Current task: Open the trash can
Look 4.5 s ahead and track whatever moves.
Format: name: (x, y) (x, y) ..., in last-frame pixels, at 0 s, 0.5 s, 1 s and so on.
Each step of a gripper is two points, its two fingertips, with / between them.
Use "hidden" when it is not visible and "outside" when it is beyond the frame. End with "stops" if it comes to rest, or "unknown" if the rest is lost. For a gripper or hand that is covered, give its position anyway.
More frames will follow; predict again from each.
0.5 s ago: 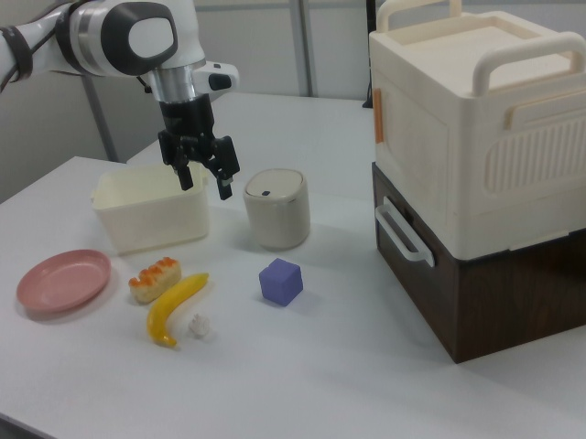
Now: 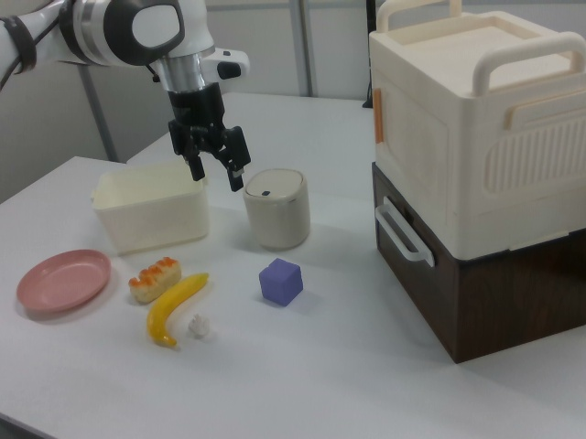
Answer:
small beige trash can: (277, 209) (277, 209) (277, 209) (277, 209) (277, 209) (277, 209) (277, 209) (277, 205) (277, 201) (277, 196)
gripper: (238, 188)/(203, 179) (231, 194)/(196, 184) (230, 195)/(195, 186) (230, 197)/(205, 191) (235, 177)/(235, 177) (256, 176)/(256, 176) (266, 184)/(266, 184) (266, 174)/(265, 174) (253, 188)/(232, 182) (247, 191)/(212, 179)

